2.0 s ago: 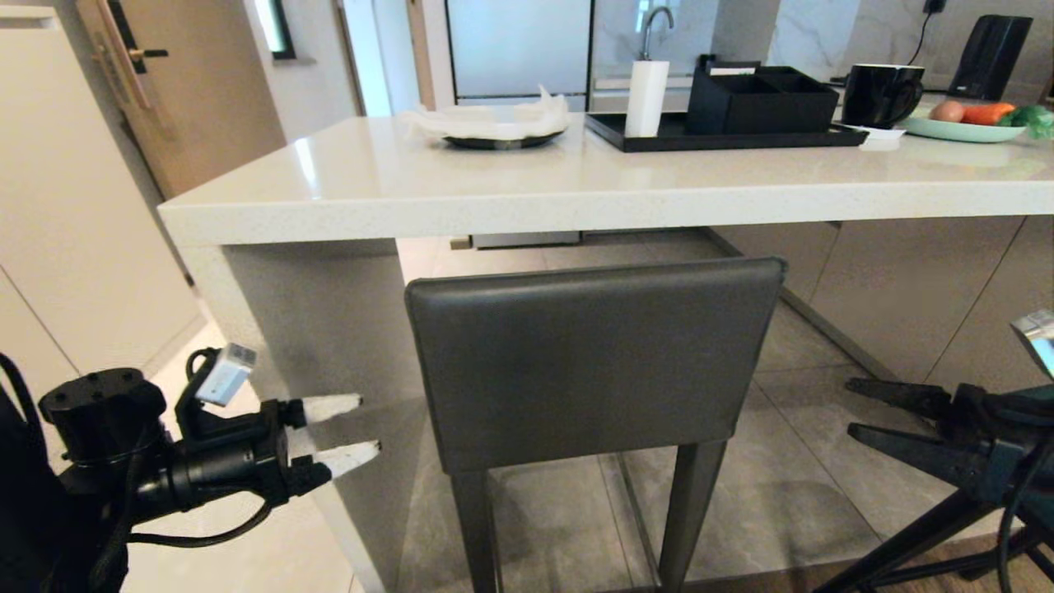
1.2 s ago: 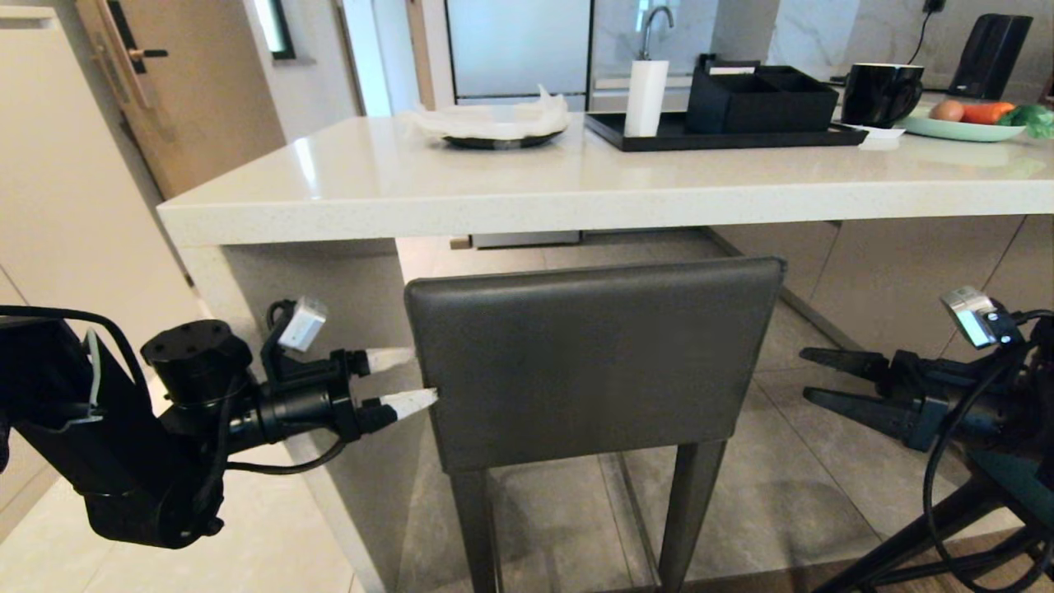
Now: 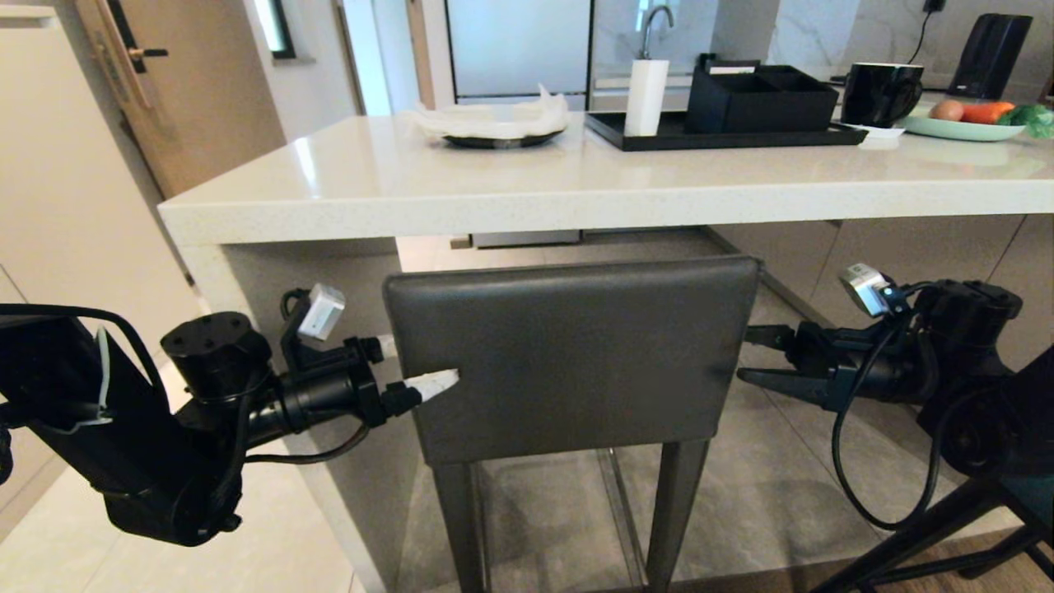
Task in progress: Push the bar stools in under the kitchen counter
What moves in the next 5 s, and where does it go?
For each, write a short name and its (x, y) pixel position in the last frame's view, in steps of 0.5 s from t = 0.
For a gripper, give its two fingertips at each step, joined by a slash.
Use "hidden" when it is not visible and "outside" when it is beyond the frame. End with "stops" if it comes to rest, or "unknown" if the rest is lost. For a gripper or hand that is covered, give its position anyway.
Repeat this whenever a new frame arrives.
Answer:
grey leather bar stool: (570, 399) (570, 399) (570, 399) (571, 403) (576, 408) (581, 413) (583, 418) stops
teal leather bar stool: (988, 519) (988, 519) (988, 519) (988, 519) (974, 476) (956, 442) (942, 415) (927, 393) stops
robot's left gripper: (430, 326)/(458, 364) (431, 329)/(459, 368) (440, 340)/(467, 381) (446, 357)/(475, 406) (454, 356)/(485, 406) (456, 353)/(486, 406) (452, 353)/(483, 408) (444, 342)/(481, 392) (434, 343)/(475, 388) (375, 358)/(417, 397) (280, 328)/(349, 355)
robot's right gripper: (740, 366)/(725, 324) (735, 358)/(722, 318) (706, 362)/(692, 321) (704, 374)/(690, 329) (706, 375)/(690, 329) (710, 373)/(693, 326) (718, 386)/(699, 334) (721, 390)/(702, 337) (731, 394)/(712, 340) (798, 389)/(786, 345) (887, 281)/(927, 274)

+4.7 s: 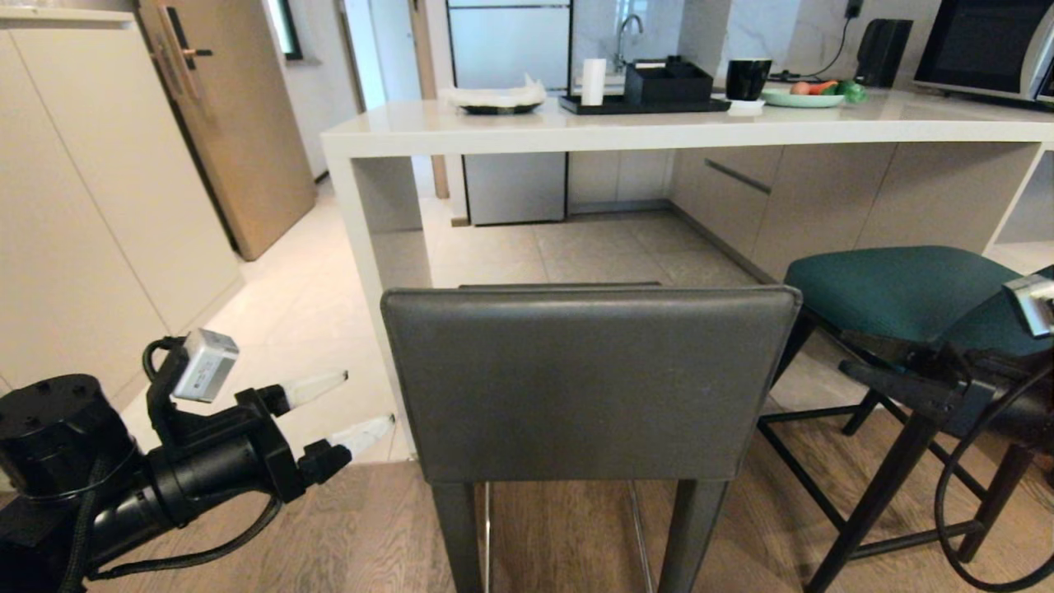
robot's left gripper: (345, 363)/(390, 406) (213, 270)/(307, 272) (127, 279)/(237, 266) outside outside outside outside outside outside outside outside
robot's right gripper: (837, 360)/(838, 328) (948, 232)/(1026, 242) outside outside outside outside outside outside outside outside outside

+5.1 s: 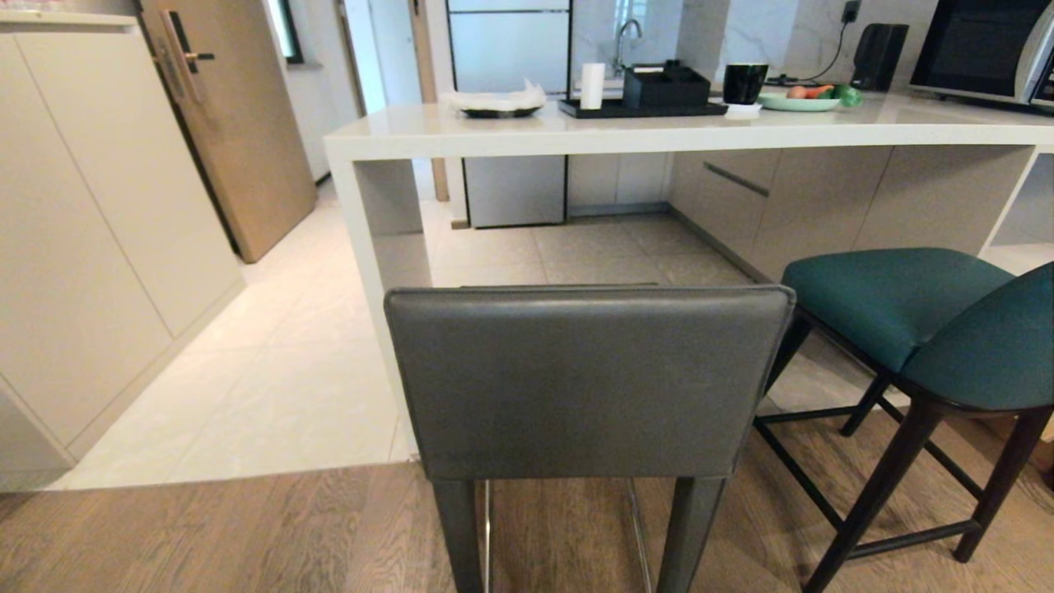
grey leather bar stool: (586, 423) (586, 423) (586, 423) (586, 423) (587, 425) (592, 435) (567, 441) (516, 442) (458, 443) (357, 443) (288, 443)
teal leather bar stool: (926, 392) (926, 392) (926, 392) (926, 392) (926, 393) (930, 401) (925, 406) (911, 408) (896, 410) (870, 410) (837, 410)

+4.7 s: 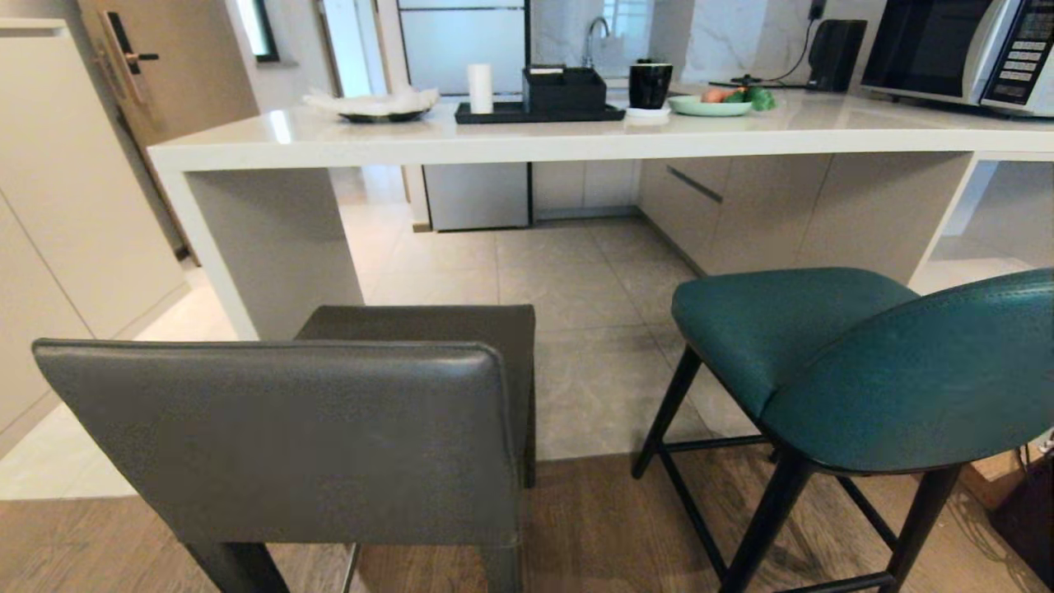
grey leather bar stool: (310, 443) (270, 442) (230, 442) (194, 441) (173, 440) (159, 438) stops
teal leather bar stool: (858, 410) (818, 410) (778, 409) (730, 409) (646, 409) (585, 409) (565, 409) stops
robot's left gripper: outside outside outside outside outside outside outside outside outside (85, 398)/(89, 398) (253, 299)/(256, 299)
robot's right gripper: outside outside outside outside outside outside outside outside outside outside (899, 279)/(901, 279)

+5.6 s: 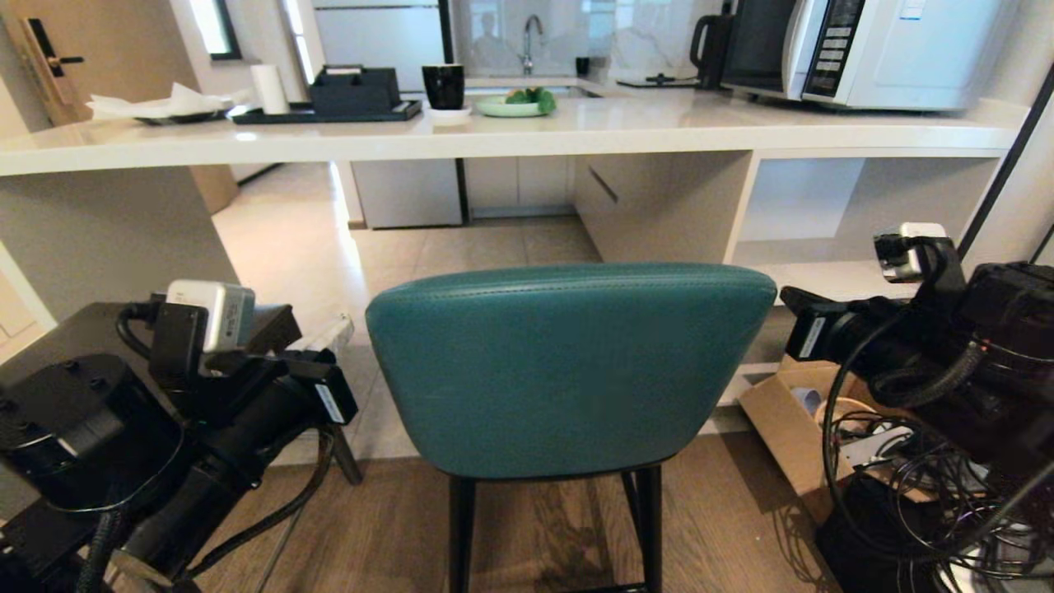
teal leather bar stool: (565, 409) (555, 410) (546, 411) (538, 408) (537, 399) (538, 392) (538, 386) (538, 378) (538, 369) stops
robot's left gripper: (345, 312)/(348, 312) (352, 324)/(355, 324) (370, 332)/(373, 332) (376, 333)/(379, 334) (399, 344)/(401, 344) (402, 320)/(405, 321) (398, 311)/(400, 311) (403, 318)/(406, 319) (411, 295)/(413, 295) stops
robot's right gripper: (783, 284)/(784, 284) (741, 292)/(742, 292) (719, 308)/(720, 308) (701, 308)/(703, 308) (685, 289)/(687, 288) (680, 294)/(681, 294) (679, 288)/(680, 288) (666, 271)/(667, 271) stops

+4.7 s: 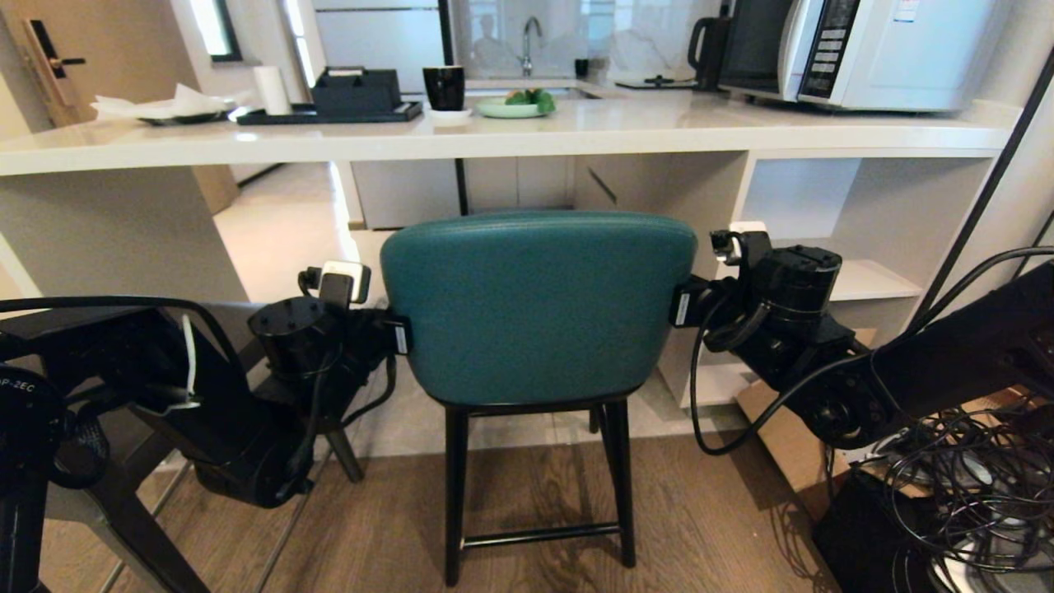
grey leather bar stool: (155, 438) (155, 438) (155, 438) (155, 438) (152, 443) (143, 457) (135, 471) stops
teal leather bar stool: (538, 366) (538, 366) (538, 366) (538, 366) (540, 376) (543, 404) (548, 432) (549, 430) (549, 423) (550, 417) (548, 397)
robot's left gripper: (408, 293)/(410, 293) (397, 289)/(399, 289) (354, 292)/(357, 293) (264, 328)/(267, 328) (210, 346)/(213, 346) (206, 344)/(209, 344) (209, 357)/(213, 357) (264, 386)/(267, 386) (325, 348)/(328, 348) (360, 333)/(363, 333) (378, 300)/(381, 300)
robot's right gripper: (669, 273)/(670, 273) (681, 270)/(682, 270) (745, 269)/(746, 269) (846, 299)/(848, 299) (946, 332)/(948, 332) (953, 332)/(955, 332) (942, 346)/(944, 346) (866, 356)/(868, 356) (767, 343)/(769, 343) (729, 337)/(730, 337) (698, 314)/(700, 314)

